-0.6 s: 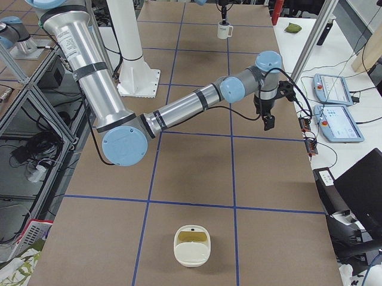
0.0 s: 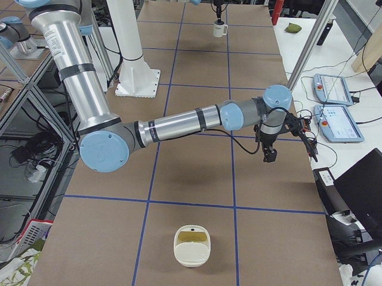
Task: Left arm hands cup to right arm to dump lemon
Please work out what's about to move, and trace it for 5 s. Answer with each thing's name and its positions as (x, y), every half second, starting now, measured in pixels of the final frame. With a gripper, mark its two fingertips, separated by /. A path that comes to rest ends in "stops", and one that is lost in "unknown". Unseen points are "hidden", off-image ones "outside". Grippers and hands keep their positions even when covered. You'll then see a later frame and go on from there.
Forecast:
robot's left gripper: (219, 23)/(219, 24) (219, 25)/(219, 25) (219, 26)/(219, 27) (222, 16)/(220, 21) outside/(220, 3) outside/(216, 1) outside outside outside stops
robot's right gripper: (257, 143)/(265, 161) (251, 154)/(258, 173) (251, 155)/(258, 174) (251, 156)/(258, 175) (252, 157)/(258, 176) (249, 157)/(255, 175) (235, 171)/(239, 189) (228, 177)/(232, 196) stops

